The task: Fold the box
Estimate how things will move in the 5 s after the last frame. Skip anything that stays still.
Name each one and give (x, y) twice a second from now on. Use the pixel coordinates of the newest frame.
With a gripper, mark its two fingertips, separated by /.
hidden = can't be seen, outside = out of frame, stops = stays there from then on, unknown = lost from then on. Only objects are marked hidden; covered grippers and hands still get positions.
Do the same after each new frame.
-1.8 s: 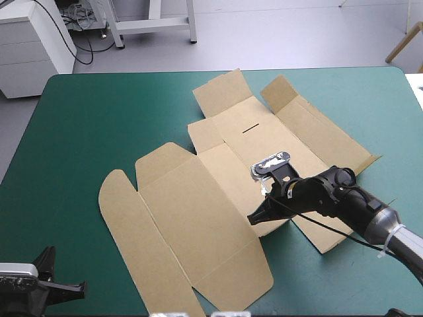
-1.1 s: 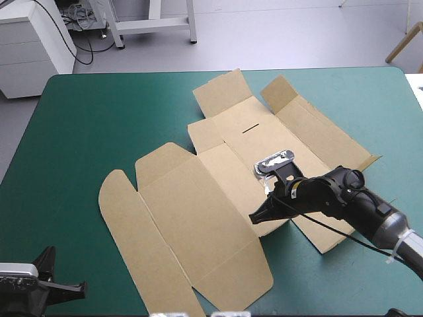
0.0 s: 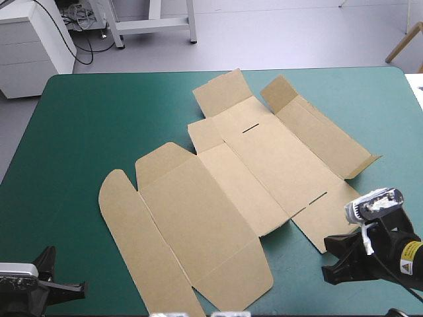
brown cardboard box: (231, 195) (231, 195) (231, 195) (231, 195) (231, 195) (231, 195) (231, 195) (231, 195) (231, 195) (235, 195) (245, 195)
right gripper: (326, 242)/(373, 222) (326, 250)/(370, 229) (322, 252)/(369, 230) (320, 261)/(367, 252) (305, 254)/(351, 259) (277, 230)/(317, 245) (266, 215)/(300, 237) (275, 210)/(304, 235) (280, 214)/(304, 233) (282, 207)/(299, 219) (291, 183)/(302, 188)

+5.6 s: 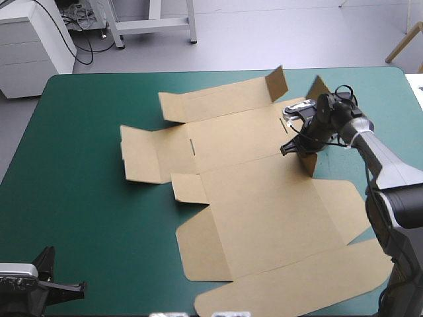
brown cardboard box: (257, 195) (223, 202) (194, 207) (193, 208) (191, 208) (194, 205) (218, 190) stops
right gripper: (303, 154)/(306, 151) (253, 146)/(255, 142) (211, 140)/(211, 135) (207, 141)/(207, 136) (203, 142)/(203, 137) (204, 140)/(205, 135) (231, 126)/(232, 118) (232, 130)/(235, 105) (234, 131)/(236, 110) (235, 130)/(237, 117) (235, 130)/(237, 123)

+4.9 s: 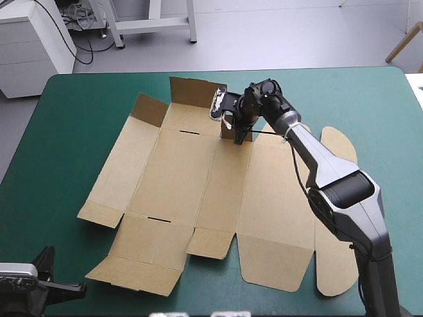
brown cardboard box: (219, 192) (215, 192) (200, 203) (194, 209) (190, 213) stops
right gripper: (236, 129)/(238, 122) (231, 134)/(232, 129) (211, 143)/(211, 138) (199, 149)/(198, 145) (192, 155)/(191, 147) (194, 161)/(191, 142) (201, 149)/(199, 121) (228, 132)/(235, 103) (279, 121)/(302, 98) (345, 176)/(385, 164) (346, 246)/(391, 239)

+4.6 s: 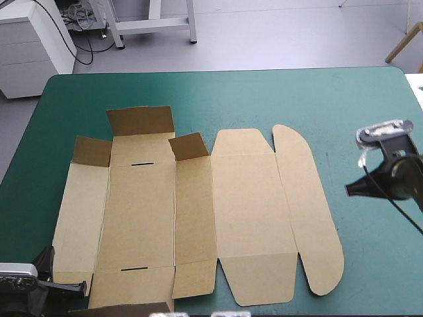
left gripper: (0, 248)/(51, 248) (0, 248)/(55, 248) (8, 226)/(61, 228) (9, 203)/(56, 206) (0, 194)/(36, 197) (0, 213)/(20, 212) (0, 233)/(3, 227) (22, 244)/(34, 234) (46, 255)/(69, 241) (56, 251)/(81, 236) (74, 248)/(92, 237)
right gripper: (357, 188)/(399, 178) (343, 258)/(390, 252) stops

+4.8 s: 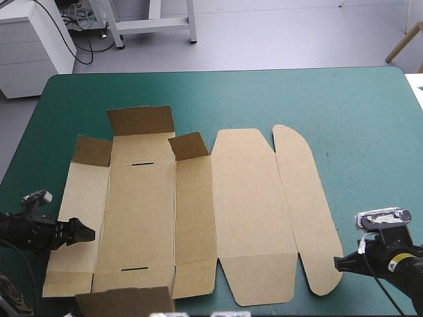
brown cardboard box: (190, 213) (193, 212) (195, 212) (196, 212) (196, 208) (200, 201) (214, 202) (237, 211) (257, 218) (262, 220) (262, 220)
left gripper: (70, 250)/(94, 236) (83, 244)/(88, 240) (84, 243)/(88, 239) (85, 243)/(89, 239) (84, 217)/(88, 219) (97, 173)/(101, 176) (142, 141)/(145, 145) (192, 129)/(192, 133) (226, 138)/(225, 142) (229, 144)/(229, 148) (227, 145)/(227, 149)

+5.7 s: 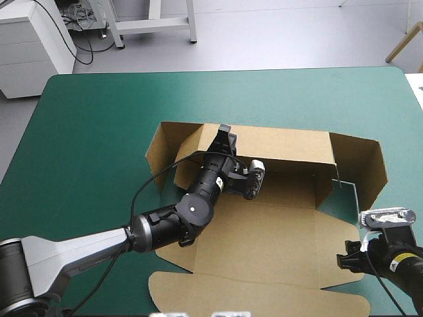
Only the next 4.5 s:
brown cardboard box: (261, 219) (257, 218) (251, 217) (251, 217) (247, 218) (246, 218) (246, 218) (245, 218) (241, 218) (239, 218)
left gripper: (227, 145)/(227, 149) (222, 143)/(222, 147) (214, 138)/(214, 142) stops
right gripper: (348, 243)/(392, 239) (361, 184)/(406, 184) (334, 118)/(373, 119) (337, 125)/(373, 126) (332, 144)/(365, 145) (329, 166)/(360, 167) (321, 184)/(350, 180) (317, 182)/(341, 169) (313, 184)/(337, 170) (311, 197)/(334, 179)

